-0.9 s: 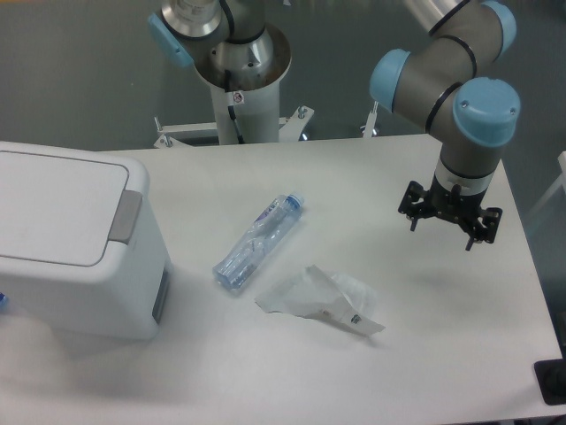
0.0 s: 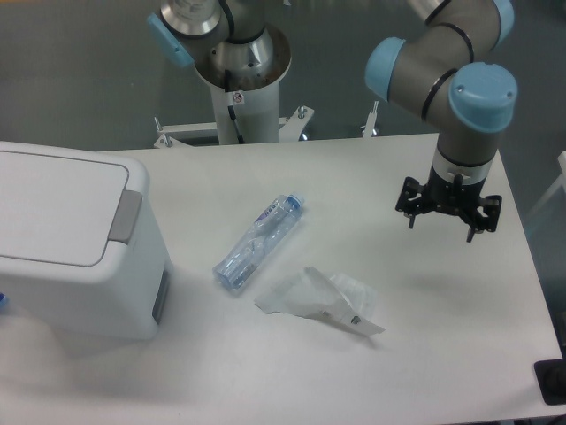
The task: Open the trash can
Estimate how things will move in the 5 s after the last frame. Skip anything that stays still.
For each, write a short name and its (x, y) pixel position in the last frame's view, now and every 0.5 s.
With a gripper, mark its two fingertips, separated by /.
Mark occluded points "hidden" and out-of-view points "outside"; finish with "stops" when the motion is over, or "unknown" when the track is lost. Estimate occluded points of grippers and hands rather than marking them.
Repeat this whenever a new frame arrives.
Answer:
gripper: (470, 237)/(415, 225) (440, 223)/(386, 214) (393, 223)/(335, 216) (308, 242)/(246, 229) (238, 230)/(173, 208) (203, 230)/(138, 205) (195, 239)/(133, 215) (196, 243)/(135, 220) stops

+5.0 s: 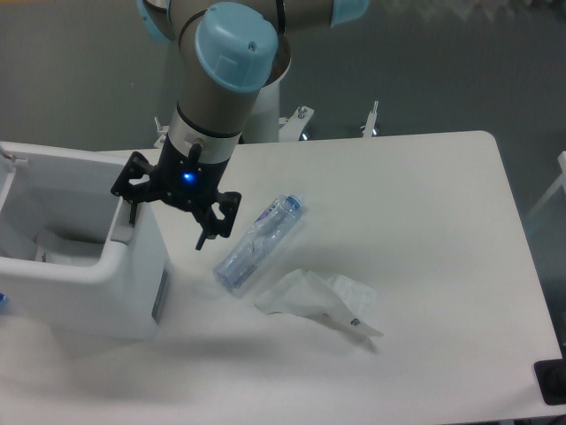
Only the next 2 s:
gripper: (196, 245)/(135, 222) (196, 243)/(135, 219) (242, 253)/(178, 233) (367, 271)/(306, 261) (437, 265)/(380, 260)

